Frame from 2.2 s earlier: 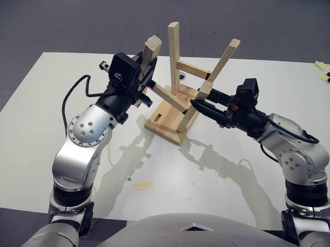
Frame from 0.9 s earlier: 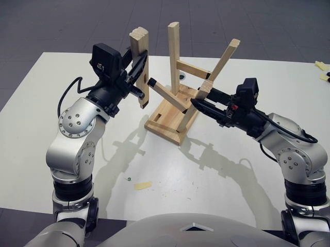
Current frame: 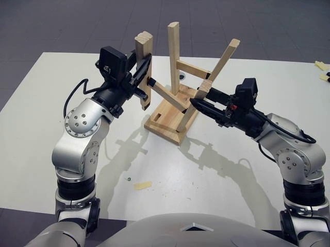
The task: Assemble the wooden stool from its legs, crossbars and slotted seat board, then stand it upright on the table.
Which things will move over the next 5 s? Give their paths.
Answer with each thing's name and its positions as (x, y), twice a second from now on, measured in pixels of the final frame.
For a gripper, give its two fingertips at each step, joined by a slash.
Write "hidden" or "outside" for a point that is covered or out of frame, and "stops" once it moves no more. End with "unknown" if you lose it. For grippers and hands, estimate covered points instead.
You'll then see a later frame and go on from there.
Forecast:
wooden stool leg: (145, 72) (150, 72) (149, 75) (149, 79) (148, 81) (148, 81) (148, 81) stops
left gripper: (136, 49)/(152, 54) (145, 49)/(160, 55) (142, 54)/(156, 57) (139, 58)/(152, 59) (137, 61)/(150, 60) (136, 61)/(149, 59) (136, 61)/(148, 59) (136, 60)/(148, 58) stops

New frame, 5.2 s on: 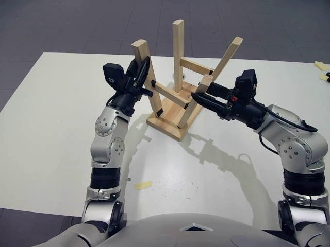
wooden stool leg: (149, 78) (152, 80) (156, 81) (157, 82) (157, 82) (157, 82) (157, 83) stops
wooden stool assembly: (188, 92) (192, 94) (195, 96) stops
left gripper: (137, 58)/(149, 56) (139, 57)/(158, 58) (142, 56)/(167, 60) (140, 50)/(170, 58) (142, 49)/(166, 57) (148, 51)/(162, 57) (146, 52)/(161, 57) (144, 52)/(160, 57) (144, 52)/(159, 55) (143, 52)/(158, 54) (142, 54)/(157, 55)
right gripper: (199, 83)/(191, 94) (194, 87)/(185, 100) (190, 90)/(178, 107) (190, 93)/(176, 110) (192, 95)/(178, 111) (197, 92)/(182, 108) (206, 85)/(193, 100) (211, 82)/(200, 95) (210, 84)/(201, 96) (209, 85)/(201, 96) (208, 85)/(200, 96)

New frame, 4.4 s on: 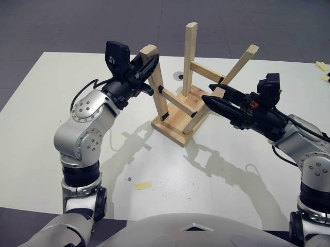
wooden stool leg: (157, 83) (156, 84) (155, 85) (155, 86) (156, 85) (159, 84) (164, 86) (167, 86) (165, 83) (160, 78) (159, 79)
wooden stool assembly: (195, 97) (195, 97) (194, 97) (194, 97) (194, 97) (197, 98) (202, 100) (205, 101) (204, 100) (201, 98) (200, 98)
left gripper: (144, 52)/(159, 54) (142, 54)/(157, 55) (141, 55)/(156, 56) (141, 56)/(155, 58) (142, 55)/(157, 56) (147, 52)/(162, 53) (154, 55)/(169, 56) (157, 56)/(172, 57) (153, 52)/(168, 53) (144, 47)/(160, 47) (142, 48)/(158, 47)
right gripper: (209, 85)/(202, 96) (208, 85)/(201, 96) (207, 86)/(200, 96) (207, 86)/(200, 97) (207, 85)/(200, 96) (206, 85)/(199, 97) (201, 89)/(193, 103) (223, 43)/(216, 54) (231, 24)/(223, 32) (218, 46)/(206, 52) (214, 54)/(202, 59)

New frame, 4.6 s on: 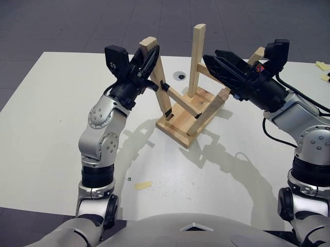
wooden stool leg: (159, 77) (159, 79) (159, 81) (159, 82) (159, 83) (160, 83) (160, 84) (163, 85) (163, 87) stops
left gripper: (143, 46)/(159, 45) (142, 49)/(158, 47) (142, 51)/(157, 49) (142, 53)/(157, 51) (142, 54)/(157, 53) (144, 54)/(159, 54) (145, 54)/(161, 55) (149, 56)/(165, 57) (149, 59)/(165, 60) (146, 62)/(161, 62) (146, 62)/(161, 62)
right gripper: (216, 51)/(203, 56) (214, 54)/(201, 60) (212, 57)/(199, 63) (211, 59)/(198, 65) (211, 60)/(198, 66) (211, 61)/(198, 67) (211, 61)/(198, 67) (212, 60)/(199, 66) (208, 60)/(195, 66) (188, 60)/(175, 69) (179, 85)/(165, 98)

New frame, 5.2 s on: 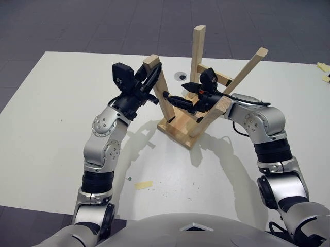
wooden stool leg: (161, 89) (165, 90) (163, 89) (159, 85) (158, 85) (158, 85) (155, 85) (143, 80) (140, 79) stops
wooden stool assembly: (202, 99) (204, 100) (202, 99) (198, 98) (198, 98) (198, 98) (196, 98) (183, 98) (179, 99) (178, 100) (176, 100)
left gripper: (146, 62)/(161, 62) (151, 65)/(166, 65) (149, 66)/(163, 67) (141, 64)/(156, 67) outside (152, 14)/(181, 28) outside outside outside (117, 122)/(123, 145) (127, 121)/(133, 139)
right gripper: (181, 85)/(166, 98) (192, 64)/(177, 69) (218, 31)/(206, 31) (243, 0)/(236, 0) (231, 13)/(224, 12) (215, 39)/(207, 37) outside (222, 68)/(204, 75) (227, 85)/(214, 95) (234, 106)/(226, 121) (224, 117)/(218, 132)

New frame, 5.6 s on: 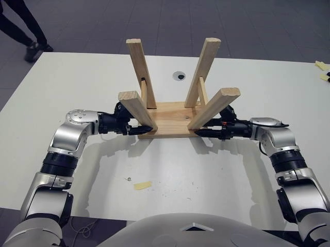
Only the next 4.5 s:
wooden stool leg: (142, 74) (146, 73) (150, 73) (153, 72) (155, 71) (156, 77) (161, 71) (155, 51) (148, 67) (150, 67)
wooden stool assembly: (175, 99) (177, 101) (178, 102) (179, 103) (181, 102) (184, 107) (194, 100) (186, 56) (174, 73) (175, 73)
left gripper: (147, 118)/(153, 129) (133, 102)/(142, 113) (119, 85)/(131, 97) (113, 82)/(125, 98) (135, 107)/(143, 130) (146, 120)/(152, 134) (150, 118)/(155, 127) (139, 52)/(144, 39) (98, 27)/(102, 7) (37, 56)/(72, 42)
right gripper: (199, 122)/(194, 132) (213, 115)/(208, 124) (227, 107)/(221, 116) (233, 104)/(227, 117) (213, 118)/(203, 138) (207, 128)/(199, 141) (220, 122)/(215, 130) (227, 69)/(224, 58) (240, 44)/(252, 17) (272, 63)/(249, 54)

